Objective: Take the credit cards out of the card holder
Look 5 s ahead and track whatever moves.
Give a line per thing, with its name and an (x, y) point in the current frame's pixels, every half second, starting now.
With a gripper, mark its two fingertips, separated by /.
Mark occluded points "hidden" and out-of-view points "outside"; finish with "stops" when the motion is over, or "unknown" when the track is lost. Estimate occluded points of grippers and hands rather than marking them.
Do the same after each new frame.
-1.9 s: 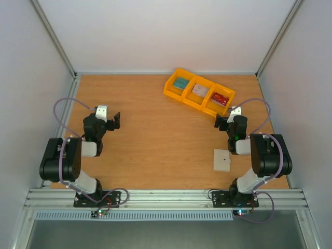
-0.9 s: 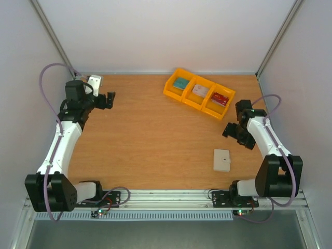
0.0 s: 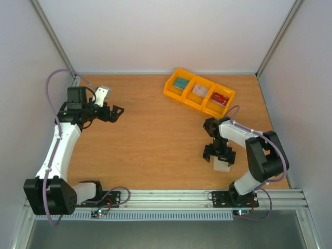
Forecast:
beige card holder: (222, 160) (222, 161) (218, 159) (214, 157) hidden (174, 121) (132, 117) (128, 119) (128, 123) (129, 131) (129, 137)
robot's left gripper: (106, 103)/(122, 110) (108, 104)/(124, 111) (110, 104)/(125, 111) (109, 105)/(124, 111) (109, 106)/(124, 112) (114, 110)/(126, 114) (107, 114)/(120, 131) (122, 116)/(130, 121) (128, 120)/(129, 120) (128, 133)/(128, 135) (129, 135)/(129, 138)
robot's right gripper: (208, 165)/(228, 163) (212, 162)/(231, 162) (209, 162)/(227, 166) (203, 162)/(215, 161) (202, 160)/(213, 158) (174, 141)/(183, 133) (130, 136)/(137, 121) (128, 139)/(134, 124) (132, 144)/(141, 121) (159, 161)/(159, 131) (138, 161)/(136, 134)

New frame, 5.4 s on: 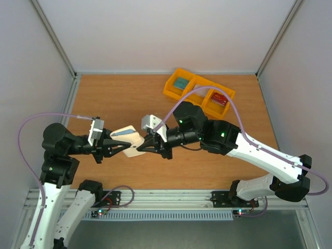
beige card holder: (130, 141) (141, 130) (139, 128) (131, 117) (126, 112) (126, 112) (125, 111) (127, 113) (135, 119) (141, 116) (139, 116)
robot's left gripper: (130, 138)/(130, 141) (129, 126)/(131, 137) (141, 132)/(140, 137) (132, 119)/(133, 120) (127, 117)/(129, 119) (127, 117)/(129, 118) (127, 117)/(128, 118) (127, 118)/(129, 119) (135, 125)/(136, 127) (141, 121)/(142, 122) (140, 118)/(141, 119)
robot's right gripper: (138, 149)/(138, 147) (149, 139)/(149, 136) (146, 141)/(145, 138) (159, 129)/(167, 102) (129, 122)/(135, 110) (130, 119)/(137, 108) (130, 116)/(135, 108) (143, 106)/(143, 106) (161, 121)/(168, 107) (171, 143)/(177, 120) (165, 133)/(175, 110)

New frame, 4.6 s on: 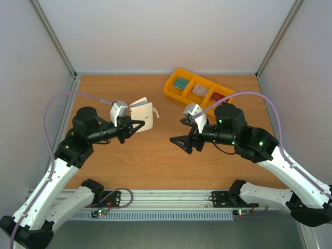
beige card holder: (142, 115) (138, 116) (139, 119) (141, 123) (144, 127) (145, 131) (145, 132) (144, 132) (145, 127) (147, 121) (150, 116)
robot's left gripper: (142, 120)/(143, 121) (139, 118)/(140, 119) (140, 126)/(141, 128) (142, 131)/(143, 133) (146, 132)/(146, 134) (147, 135)/(147, 138) (147, 136)/(147, 138) (148, 136)/(147, 139) (145, 120)/(148, 133) (134, 116)/(145, 125) (137, 121)/(143, 130)
robot's right gripper: (172, 143)/(178, 120) (161, 130)/(172, 108) (144, 130)/(148, 112) (156, 129)/(155, 122) (157, 129)/(156, 123) (161, 135)/(159, 129) (157, 135)/(156, 130) (155, 138)/(153, 133) (152, 130)/(152, 130) (159, 122)/(159, 122) (163, 119)/(163, 119)

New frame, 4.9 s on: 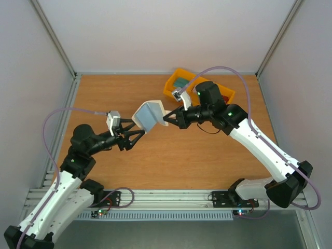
beige card holder: (150, 115) (147, 120) (149, 124) (149, 124) (148, 123) (147, 122) (145, 123) (144, 123) (145, 125) (147, 127) (151, 131)
robot's left gripper: (136, 120)/(143, 130) (135, 126)/(137, 134) (134, 134)/(135, 140) (134, 133)/(134, 133) (137, 127)/(138, 130) (140, 128)/(140, 129) (135, 125)/(135, 125) (133, 129)/(133, 129) (133, 132)/(133, 132) (134, 133)/(134, 133) (126, 126)/(131, 128)
robot's right gripper: (163, 119)/(163, 119) (165, 125)/(165, 124) (169, 127)/(169, 127) (171, 130)/(171, 130) (166, 131)/(166, 130) (161, 130)/(161, 130) (158, 129)/(158, 128) (154, 136)/(156, 130) (145, 140)/(148, 125) (145, 140)/(147, 131) (156, 138)/(156, 137)

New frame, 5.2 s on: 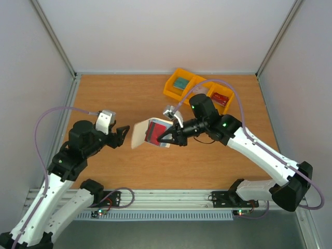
beige card holder: (152, 133) (157, 115) (156, 119) (160, 124) (158, 127) (158, 127) (157, 125) stops
red credit card with black stripe: (156, 133) (161, 116) (161, 121) (164, 129) (162, 131) (162, 130) (162, 128) (160, 126) stops
robot's left gripper: (115, 120)/(128, 126) (113, 122)/(123, 135) (154, 124)/(156, 131) (154, 121)/(155, 124) (154, 133)/(154, 134) (155, 132)/(155, 132) (154, 128)/(154, 128) (153, 128)/(153, 128) (151, 128)/(151, 128) (151, 134)/(151, 134) (150, 133)/(150, 133)
robot's right gripper: (158, 140)/(158, 138) (165, 121)/(166, 119) (160, 128)/(161, 127) (165, 137)/(165, 135) (164, 139)/(163, 137) (164, 134)/(162, 128) (165, 129)/(164, 127) (167, 129)/(166, 126) (170, 126)/(170, 124) stops

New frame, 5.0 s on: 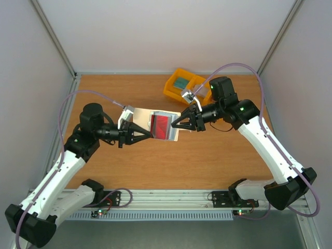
beige card holder: (156, 125) (157, 123) (161, 123) (159, 124) (159, 124) (164, 128) (167, 146) (168, 152) stops
red credit card with black stripe: (159, 127) (159, 127) (159, 126) (159, 127) (155, 125) (146, 121) (144, 125) (147, 128) (151, 130) (155, 122) (155, 121)
robot's left gripper: (150, 133)/(150, 133) (150, 131)/(150, 134) (150, 117)/(150, 120) (154, 117)/(154, 120) (149, 115)/(149, 115) (138, 114)/(138, 114) (139, 119)/(139, 119) (140, 118)/(140, 118) (146, 122)/(146, 122) (149, 115)/(149, 115) (148, 115)/(148, 115)
robot's right gripper: (172, 125)/(172, 124) (173, 125)/(173, 124) (173, 125)/(173, 124) (174, 126)/(173, 124) (175, 126)/(174, 124) (179, 124)/(179, 123) (177, 144)/(177, 144) (181, 149)/(184, 149) (192, 126)/(201, 121) (168, 124)/(167, 108) (158, 126)/(158, 125)

